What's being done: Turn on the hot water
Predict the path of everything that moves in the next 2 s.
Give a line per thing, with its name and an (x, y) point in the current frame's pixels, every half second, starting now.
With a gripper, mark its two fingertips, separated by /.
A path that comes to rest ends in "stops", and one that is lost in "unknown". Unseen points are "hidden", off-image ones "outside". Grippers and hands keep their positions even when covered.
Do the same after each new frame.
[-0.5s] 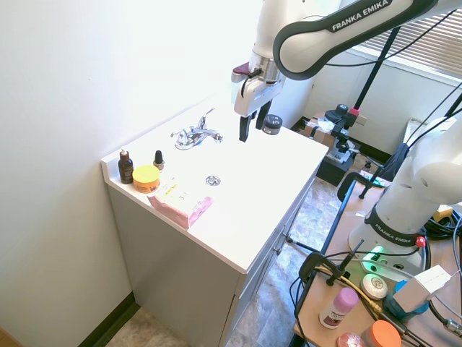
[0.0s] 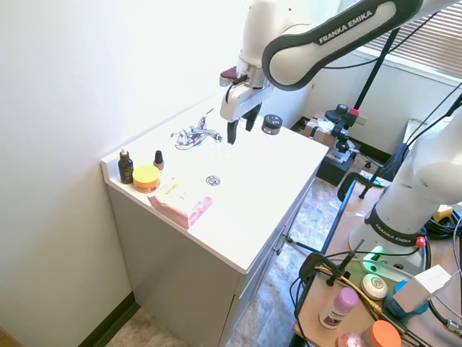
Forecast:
robot gripper: (231, 144)/(248, 131) (184, 125)/(209, 115) (167, 125)/(192, 117) (175, 138)/(199, 130) (185, 141)/(209, 134)

